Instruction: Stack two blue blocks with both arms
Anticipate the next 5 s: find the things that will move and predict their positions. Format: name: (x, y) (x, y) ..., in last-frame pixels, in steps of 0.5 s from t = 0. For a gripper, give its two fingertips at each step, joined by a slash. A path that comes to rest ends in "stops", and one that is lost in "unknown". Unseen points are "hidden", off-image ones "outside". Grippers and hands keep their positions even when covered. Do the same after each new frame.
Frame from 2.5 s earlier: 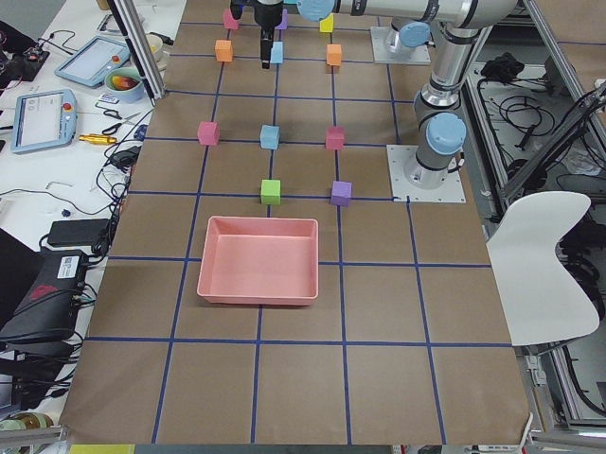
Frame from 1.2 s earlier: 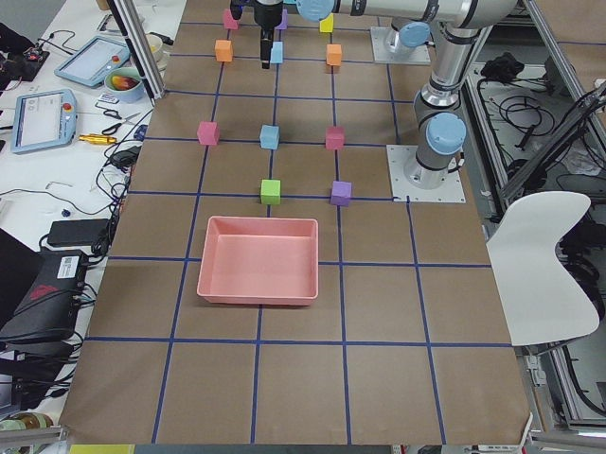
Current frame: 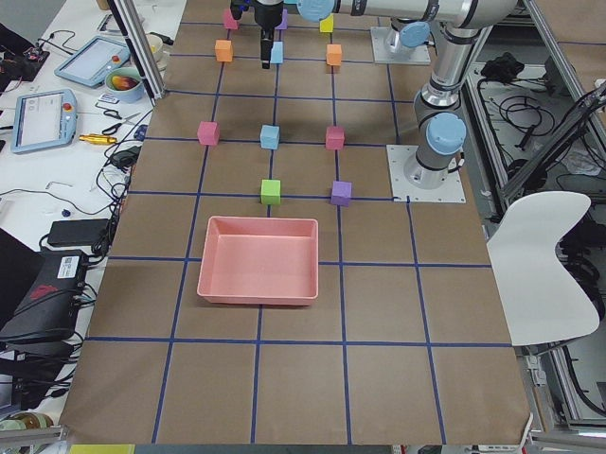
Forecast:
light blue block: (276, 52) (276, 52) (277, 51) (278, 50) (278, 50) (278, 50) (278, 50) (278, 50) (277, 48) (260, 56) (243, 63)
robot's right gripper: (270, 43)/(271, 30) (279, 55)/(279, 43) (269, 58)/(269, 47) (267, 54)/(267, 54) (259, 45)/(259, 42) (268, 46)/(271, 34) (274, 50)/(279, 37) (277, 54)/(282, 42) (276, 51)/(280, 44) (262, 45)/(265, 37) (244, 61)/(245, 54)

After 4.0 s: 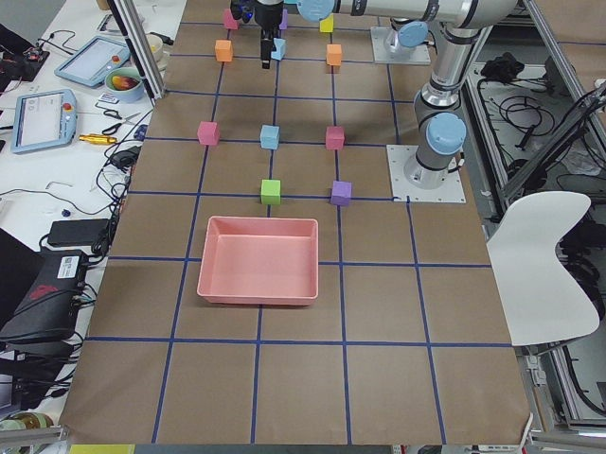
light blue block: (276, 48) (259, 56) (242, 64) (236, 75) (233, 87) stops
light blue block: (270, 137) (270, 137) (270, 137) (270, 137) (270, 137) (270, 137) (270, 137) (270, 137) (268, 137) (259, 127) (239, 103)
robot's left gripper: (266, 70)/(268, 50) (266, 70)/(268, 50) (266, 71)/(269, 51) (263, 81)/(265, 61) (255, 108)/(256, 88) (253, 124)/(254, 104) (259, 137)/(260, 119) (269, 144)/(271, 126) (270, 145)/(272, 128) (260, 137)/(262, 127) (238, 108)/(238, 97)
robot's right gripper: (276, 51)/(279, 44) (262, 45)/(264, 37) (244, 62)/(245, 54) (233, 83)/(234, 76) (233, 90)/(234, 83) (229, 92)/(231, 82) (229, 78)/(231, 66) (237, 47)/(239, 35) (254, 18)/(255, 6) (280, 15)/(281, 3) (291, 15)/(292, 2)

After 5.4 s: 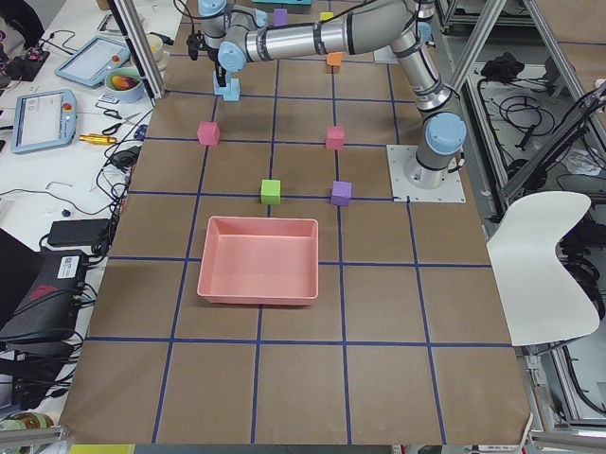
robot's left gripper: (223, 87)/(223, 78) (223, 81)/(223, 72) (228, 79)/(228, 71) (229, 80)/(229, 72) (230, 81)/(230, 73) (229, 80)/(229, 72) (227, 77)/(227, 69) (228, 79)/(228, 71) (229, 83)/(229, 68) (225, 71)/(226, 54) (243, 59)/(246, 41)
robot's right gripper: (300, 2)/outside outside outside stops

